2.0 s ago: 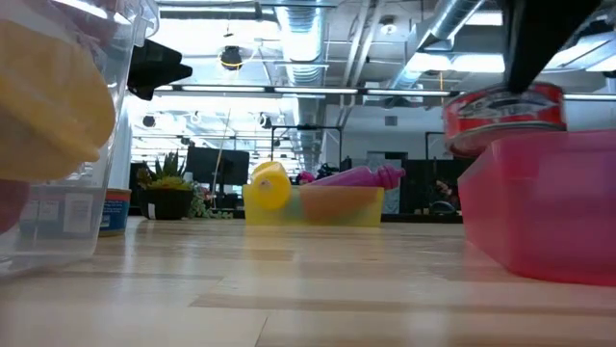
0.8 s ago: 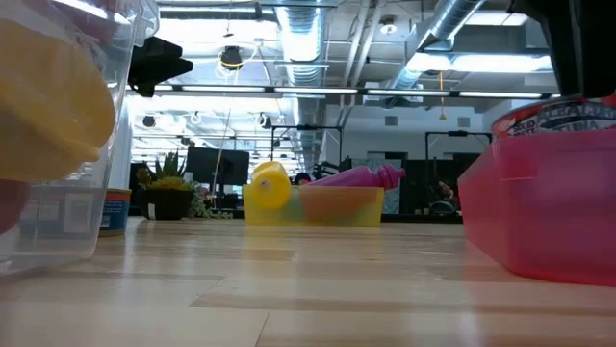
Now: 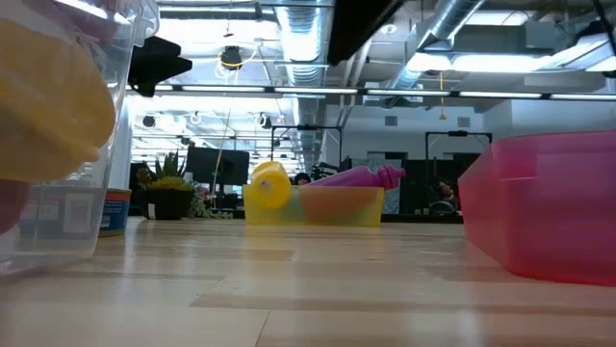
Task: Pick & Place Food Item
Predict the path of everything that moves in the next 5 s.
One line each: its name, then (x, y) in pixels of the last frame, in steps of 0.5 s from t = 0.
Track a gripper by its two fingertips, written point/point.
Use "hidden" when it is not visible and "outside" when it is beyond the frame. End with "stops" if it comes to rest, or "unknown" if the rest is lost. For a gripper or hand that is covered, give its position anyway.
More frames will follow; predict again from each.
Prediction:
robot's left gripper: (192, 64)/(182, 52) (189, 62)/(176, 49) (186, 57)/(171, 41) (177, 49)/(158, 31) (172, 62)/(151, 46) (176, 56)/(157, 40) (176, 59)/(157, 43) (176, 61)/(157, 46) stops
robot's right gripper: (330, 64)/(343, 59) (310, 103)/(322, 95) (231, 88)/(246, 89) outside (273, 22)/(275, 31) (365, 111)/(374, 122) (390, 148)/(402, 161) (398, 150)/(409, 167) (389, 167)/(400, 184) (391, 172)/(393, 176) (392, 163)/(392, 163)

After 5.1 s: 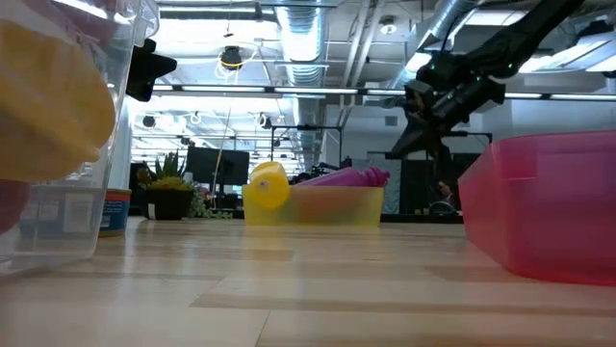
purple water bottle: (337, 191) (337, 191) (335, 191) (334, 191) (334, 191) (333, 191) (332, 192) (331, 192) (332, 184) (312, 197) (308, 200)
yellow water bottle: (269, 185) (269, 185) (267, 185) (267, 185) (267, 185) (267, 185) (265, 184) (262, 182) (239, 174) (234, 175) (234, 175)
robot's right gripper: (390, 156)/(390, 156) (390, 157)/(395, 165) (378, 163)/(386, 179) (374, 166)/(380, 178) (376, 164)/(384, 182) (375, 171)/(384, 189) (358, 169)/(365, 188) (357, 170)/(364, 189) (356, 172)/(361, 183) (355, 166)/(355, 166) (356, 162)/(357, 163)

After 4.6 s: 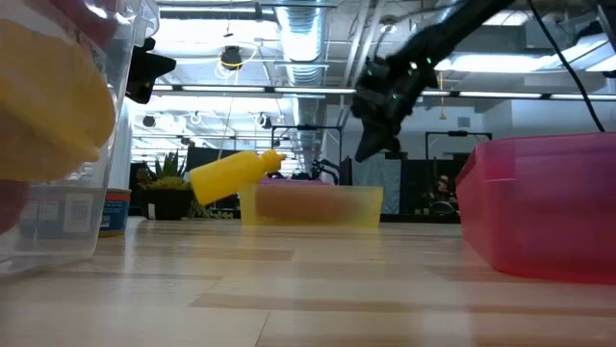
purple water bottle: (307, 200) (309, 200) (310, 200) (310, 199) (314, 195) (324, 173) (345, 146) (357, 149) (379, 165) (395, 177) (385, 177)
yellow water bottle: (234, 175) (234, 175) (234, 175) (234, 175) (234, 176) (234, 176) (234, 176) (235, 178) (241, 185) (245, 191) (245, 191)
yellow plastic bin: (311, 205) (311, 205) (311, 205) (311, 205) (312, 205) (315, 205) (315, 205) (318, 205) (337, 206) (351, 206) (350, 206)
blue bottle: hidden hidden hidden hidden hidden (321, 206) (321, 206) (323, 206) (333, 207) (341, 207) (340, 207)
robot's left gripper: (174, 64)/(155, 46) (174, 64)/(155, 46) (174, 63)/(155, 46) (175, 63)/(156, 46) (175, 63)/(156, 45) (175, 59)/(156, 40) (175, 59)/(156, 40) (178, 39)/(160, 16) (177, 30)/(157, 5) (176, 36)/(157, 11) (177, 41)/(158, 18)
robot's right gripper: (354, 160)/(355, 161) (358, 163)/(358, 163) (352, 191)/(349, 185) (343, 207)/(338, 200) (349, 212)/(345, 205) (355, 173)/(351, 165) (388, 139)/(378, 135) (391, 131)/(379, 125) (413, 145)/(395, 143) (412, 146)/(393, 145) (403, 148)/(376, 144)

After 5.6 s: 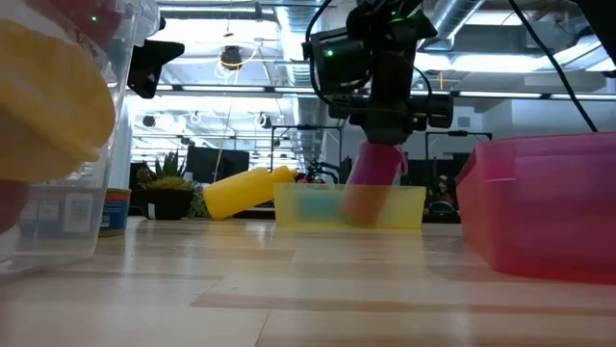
purple water bottle: (372, 177) (362, 169) (381, 174) (388, 174) (393, 174) (394, 174) (388, 174) (371, 174) (339, 185) (345, 198) (345, 198)
robot's right gripper: (398, 144)/(371, 140) (386, 136)/(362, 132) (401, 139)/(376, 138) (412, 143)/(384, 142) (416, 144)/(385, 141) (421, 138)/(388, 137) (403, 118)/(372, 114) (385, 96)/(357, 85) (372, 94)/(357, 76) (318, 110)/(315, 112) (308, 145)/(308, 148)

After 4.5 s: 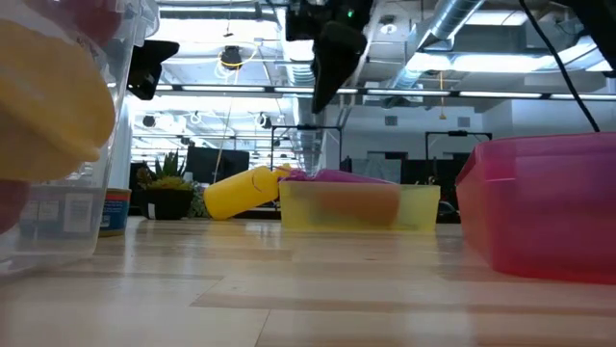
purple water bottle: (345, 198) (345, 198) (345, 198) (346, 198) (351, 198) (341, 188) (310, 164) (296, 142) (312, 145) (318, 166) (319, 170)
yellow water bottle: (248, 191) (248, 191) (248, 191) (248, 191) (252, 191) (261, 195) (268, 200) stops
yellow plastic bin: (359, 206) (359, 206) (359, 206) (359, 206) (362, 206) (362, 207) (360, 207) (352, 207) (341, 208) stops
blue bottle: (349, 206) (349, 206) (349, 206) (349, 206) (352, 206) (353, 206) (353, 206) (345, 206) (329, 206) stops
robot's right gripper: (318, 110)/(315, 112) (308, 145)/(308, 148) (307, 167)/(307, 169) (307, 184)/(306, 183) (301, 212)/(299, 206) (283, 183)/(285, 181) (247, 143)/(253, 145) (236, 105)/(247, 109) (290, 89)/(298, 99) (283, 116)/(292, 123) (282, 121)/(293, 129)

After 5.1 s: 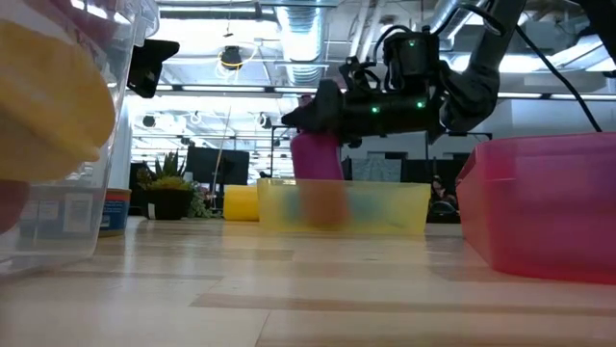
blue bottle: (328, 206) (328, 206) (328, 206) (328, 206) (328, 206) (328, 206) (328, 206) (328, 206) (338, 206) (345, 206) (345, 206)
robot's left gripper: (177, 46)/(157, 24) (177, 48)/(156, 26) (177, 48)/(156, 26) (177, 51)/(156, 29) (177, 50)/(156, 29) (177, 51)/(156, 29) (174, 62)/(154, 42) stops
robot's right gripper: (281, 122)/(296, 132) (283, 117)/(302, 124) (290, 81)/(309, 88) (330, 74)/(349, 74) (387, 145)/(393, 141) (377, 198)/(374, 190) (366, 198)/(359, 194) (365, 215)/(358, 209) (362, 204)/(360, 201) (365, 164)/(365, 164) (383, 184)/(380, 181)

